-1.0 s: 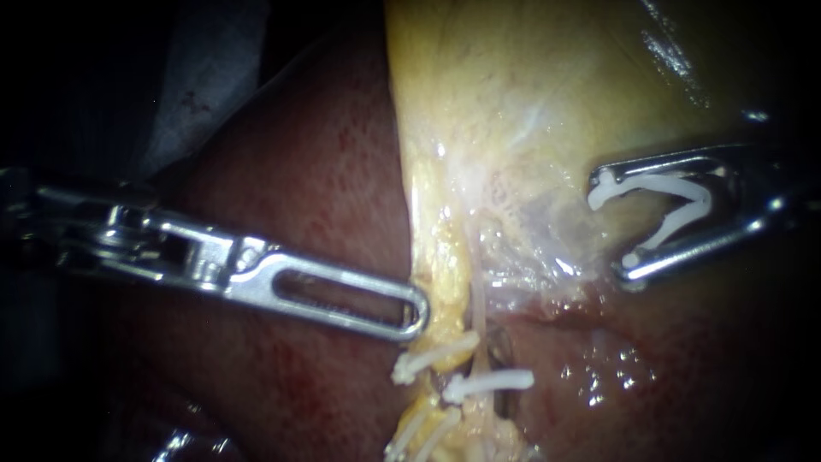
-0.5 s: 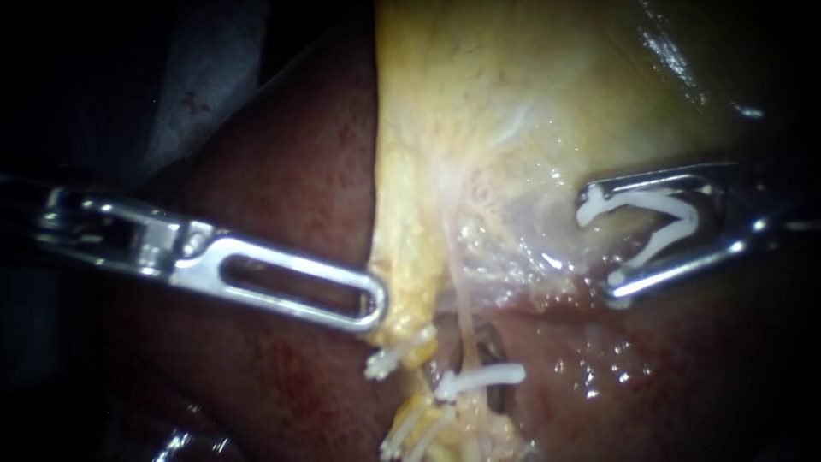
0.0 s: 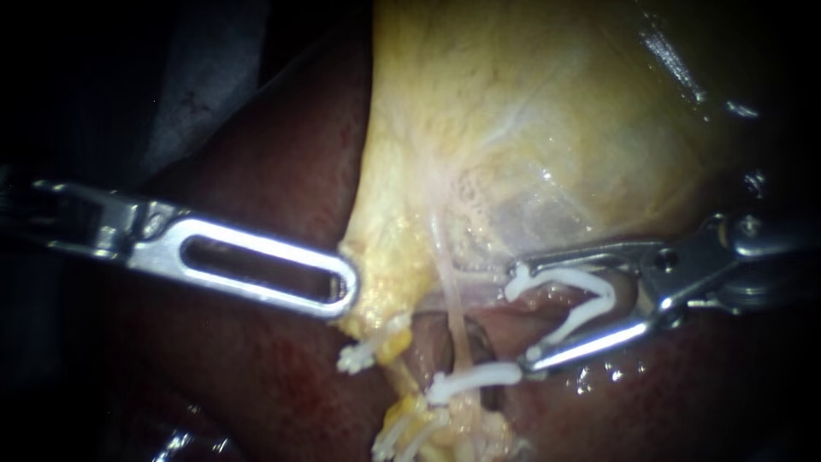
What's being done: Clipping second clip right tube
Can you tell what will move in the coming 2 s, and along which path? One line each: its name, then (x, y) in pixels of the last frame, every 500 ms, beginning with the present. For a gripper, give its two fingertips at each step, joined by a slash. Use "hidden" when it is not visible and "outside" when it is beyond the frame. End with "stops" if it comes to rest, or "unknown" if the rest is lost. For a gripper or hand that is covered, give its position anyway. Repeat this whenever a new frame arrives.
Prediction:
white surgical clip: (566, 308) (536, 334) (497, 351) (470, 349) (470, 352)
right gripper: (508, 269)/(525, 370) (484, 297)/(499, 395) (448, 321)/(462, 410) (421, 317)/(429, 401) (422, 343)/(421, 379)

